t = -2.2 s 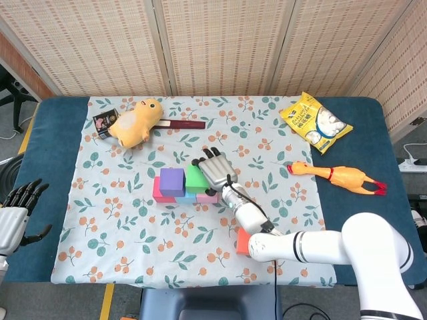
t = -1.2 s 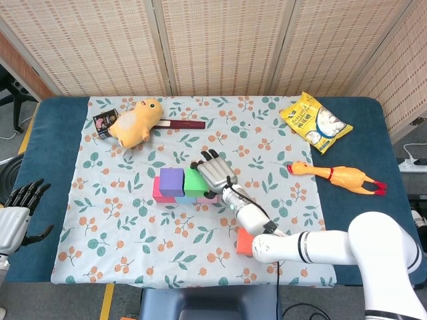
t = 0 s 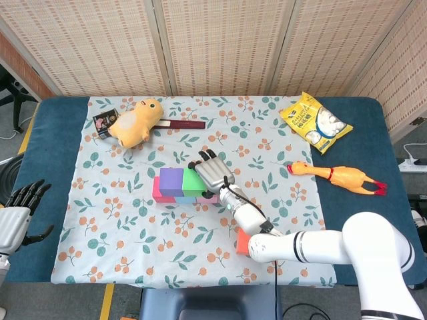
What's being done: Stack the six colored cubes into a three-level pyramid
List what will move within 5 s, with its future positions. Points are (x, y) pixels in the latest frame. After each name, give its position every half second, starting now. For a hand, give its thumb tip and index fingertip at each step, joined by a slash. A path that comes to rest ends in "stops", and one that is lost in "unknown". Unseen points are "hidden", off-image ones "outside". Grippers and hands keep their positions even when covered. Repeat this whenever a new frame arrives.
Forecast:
left robot hand: (53, 226)/(51, 185) (53, 226)/(51, 185) (54, 226)/(52, 184) (57, 224)/(56, 183) (79, 215)/(88, 188) (106, 211)/(119, 186) (122, 208)/(135, 183) (131, 208)/(145, 184) (134, 209)/(148, 185) stops
right robot hand: (202, 195)/(189, 166) (202, 194)/(189, 164) (203, 194)/(187, 158) (207, 194)/(189, 156) (225, 188)/(210, 160) (224, 191)/(210, 168) (220, 194)/(205, 172) (217, 195)/(203, 173) (216, 196)/(202, 173) stops

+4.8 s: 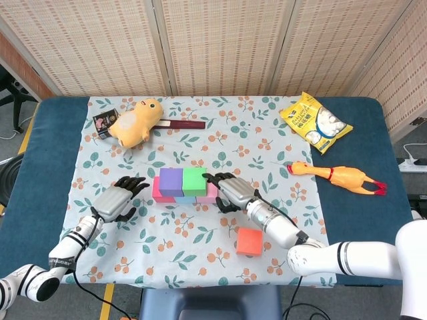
left robot hand: (135, 209)/(149, 185) (135, 209)/(150, 185) (123, 207)/(136, 182) (112, 211)/(124, 187) (116, 215)/(127, 192) (124, 216)/(136, 193) (128, 217)/(141, 194) (131, 217)/(144, 194) (135, 217)/(148, 195) (136, 217)/(148, 195) (122, 214)/(134, 190)
right robot hand: (217, 198)/(202, 175) (216, 199)/(202, 175) (226, 197)/(211, 174) (237, 198)/(222, 176) (235, 202)/(222, 182) (230, 205)/(216, 185) (226, 205)/(213, 186) (224, 206)/(211, 186) (223, 205)/(210, 185) (223, 206)/(209, 186) (233, 207)/(219, 185)

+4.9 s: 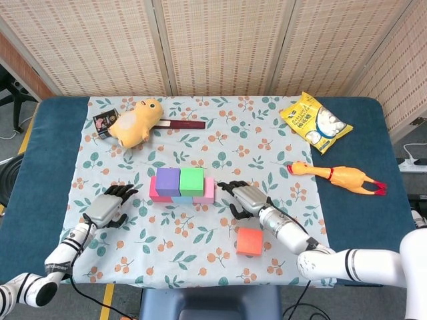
orange cube: (250, 242) (250, 242) (250, 242) (250, 242) (250, 242) (249, 242) (248, 236) (235, 216) (203, 189) (185, 175) (178, 172)
left robot hand: (125, 215)/(138, 191) (96, 206)/(106, 180) (82, 205)/(89, 177) (81, 206)/(88, 178) (81, 206)/(87, 178) (80, 206)/(87, 178) (80, 207)/(87, 179) (83, 210)/(91, 182) (90, 216)/(99, 188) stops
right robot hand: (231, 205)/(218, 184) (247, 222)/(231, 190) (261, 248)/(243, 208) (263, 260)/(244, 220) (259, 260)/(242, 224) (256, 258)/(241, 227) (252, 251)/(238, 221) (242, 230)/(225, 200) (211, 204)/(193, 172) (190, 189)/(174, 157) (183, 185)/(168, 155)

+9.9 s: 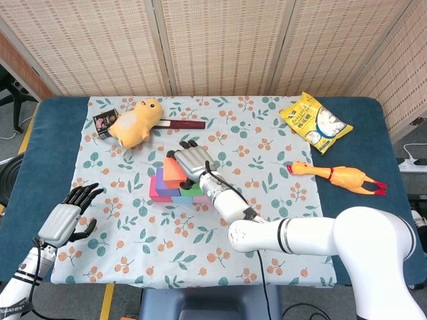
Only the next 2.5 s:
left robot hand: (95, 220)/(103, 190) (95, 220)/(104, 191) (96, 220)/(104, 190) (87, 217)/(94, 186) (52, 214)/(52, 183) (27, 220)/(23, 189)
right robot hand: (180, 185)/(167, 156) (180, 186)/(166, 156) (181, 190)/(164, 148) (187, 185)/(170, 141) (245, 184)/(234, 134) (300, 193)/(296, 143)

